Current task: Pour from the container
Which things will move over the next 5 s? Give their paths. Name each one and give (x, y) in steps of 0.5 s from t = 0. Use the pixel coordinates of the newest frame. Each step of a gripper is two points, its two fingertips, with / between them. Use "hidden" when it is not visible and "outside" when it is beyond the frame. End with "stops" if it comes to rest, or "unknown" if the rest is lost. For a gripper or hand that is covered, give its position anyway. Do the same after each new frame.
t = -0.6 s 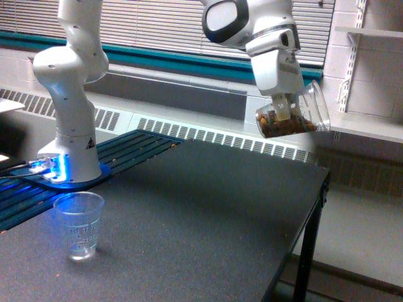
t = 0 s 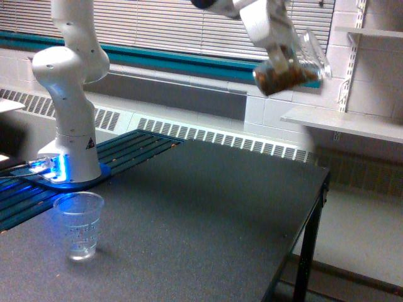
clear plastic jar: (292, 65) (249, 69) (206, 73) (163, 80) (121, 96) (101, 107) (85, 119) (69, 130) (56, 134) (55, 141) (53, 147)
brown almonds: (283, 79) (239, 84) (195, 90) (153, 95) (110, 111) (90, 119) (74, 128) (58, 136) (47, 140) (45, 147) (46, 153)
white robot gripper: (283, 72)/(295, 69) (236, 76)/(255, 73) (189, 80)/(214, 77) (144, 87)/(174, 85) (101, 103)/(133, 104) (81, 113)/(113, 115) (64, 123)/(96, 125) (48, 133)/(79, 135) (35, 137)/(66, 139) (35, 142)/(64, 145) (34, 147)/(63, 150)

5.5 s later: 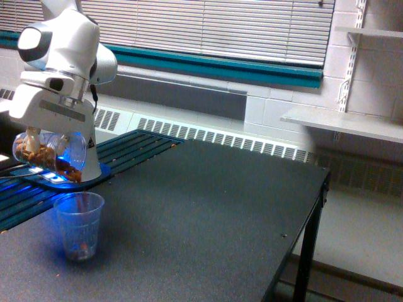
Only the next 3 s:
brown almonds: (46, 159) (44, 162) (43, 167) (54, 190) (69, 219) (80, 239) (82, 244)

